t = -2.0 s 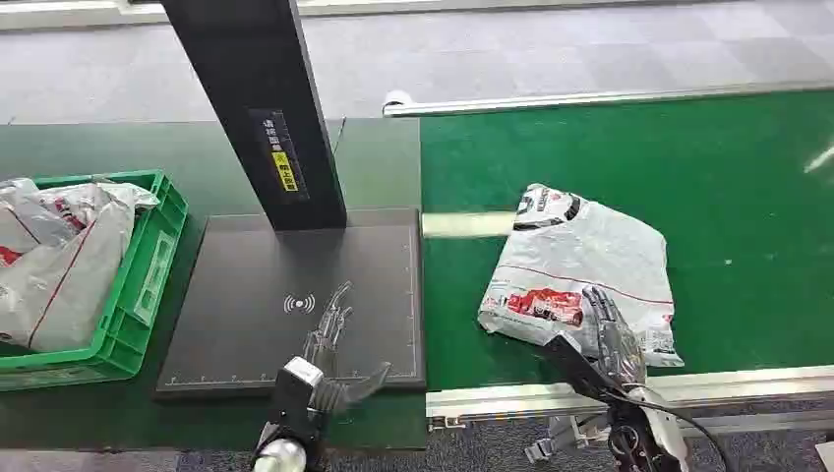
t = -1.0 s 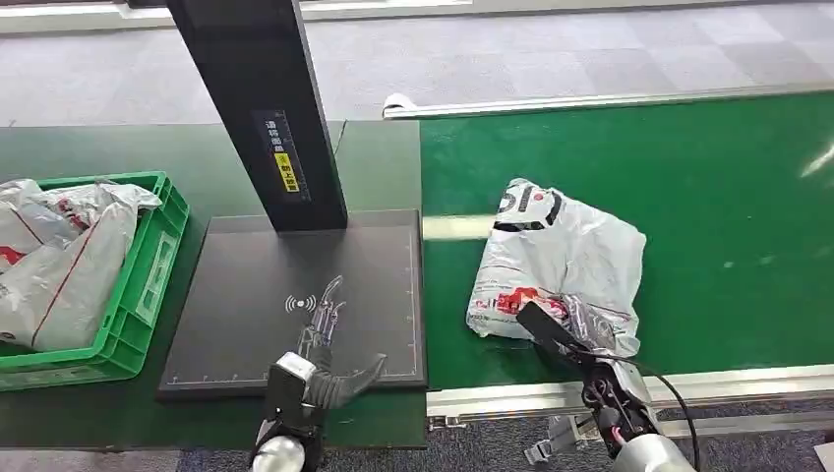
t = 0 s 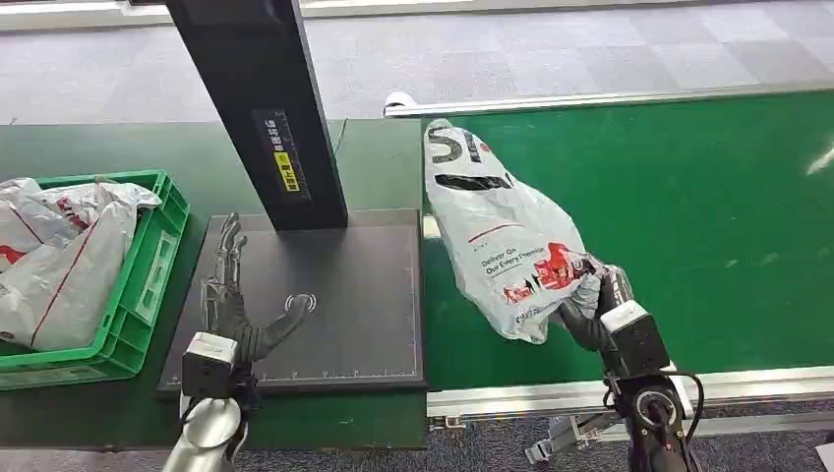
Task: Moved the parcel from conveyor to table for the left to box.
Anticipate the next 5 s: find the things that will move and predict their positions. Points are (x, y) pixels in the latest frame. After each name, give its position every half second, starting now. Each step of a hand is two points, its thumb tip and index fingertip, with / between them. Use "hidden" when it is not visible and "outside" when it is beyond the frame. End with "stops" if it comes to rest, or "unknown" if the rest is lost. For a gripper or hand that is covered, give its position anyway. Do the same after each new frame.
white plastic parcel with red and black print: (506, 237) (400, 198) (353, 222) (308, 271) (309, 283) (335, 304) (353, 332) (354, 334) (354, 334) (358, 334) (375, 338)
left robot hand: (306, 299)/(245, 237) (265, 256)/(193, 203) (238, 233)/(160, 190) (225, 229)/(146, 190) (220, 235)/(142, 196) (210, 244)/(128, 206) (128, 231)/(26, 173) (185, 258)/(135, 181) (285, 330)/(298, 241) (310, 372)/(331, 291) (343, 390)/(370, 314)
right robot hand: (562, 297)/(577, 266) (434, 231)/(425, 202) (341, 279)/(335, 248) (300, 323)/(291, 297) (310, 352)/(285, 261) (347, 318)/(330, 219) (440, 366)/(461, 293) (463, 380)/(486, 315) (464, 378)/(489, 310) (467, 374)/(486, 305) (459, 365)/(477, 296)

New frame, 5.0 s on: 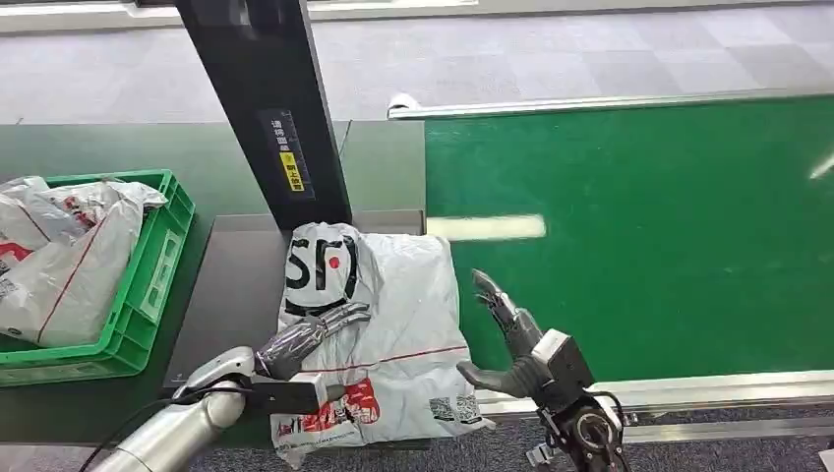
white plastic parcel with red and black print: (375, 338) (382, 353) (362, 380) (352, 366) (285, 231) (140, 121) (68, 152) (58, 181) (44, 181) (49, 182) (54, 185)
left robot hand: (343, 390)/(370, 314) (348, 389)/(369, 346) (310, 390)/(330, 360) (290, 374)/(318, 342) (233, 227)/(243, 193) (95, 115)/(89, 89) (34, 153)/(27, 130) (20, 186)/(15, 161) (5, 186)/(4, 153) (13, 179)/(3, 143) (22, 174)/(24, 125)
right robot hand: (459, 365)/(477, 296) (447, 364)/(463, 294) (453, 366)/(468, 302) (460, 363)/(479, 299) (481, 368)/(502, 305) (487, 375)/(507, 312) (485, 376)/(506, 313) (488, 381)/(509, 318) (491, 382)/(514, 319) (497, 383)/(520, 322) (500, 381)/(524, 320)

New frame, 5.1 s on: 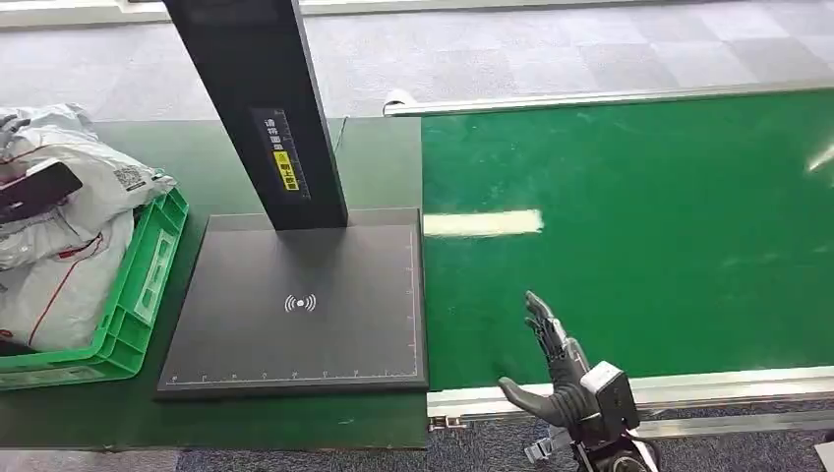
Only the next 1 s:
left robot hand: (23, 173)/(29, 121) (36, 175)/(8, 107) (42, 190)/(1, 103)

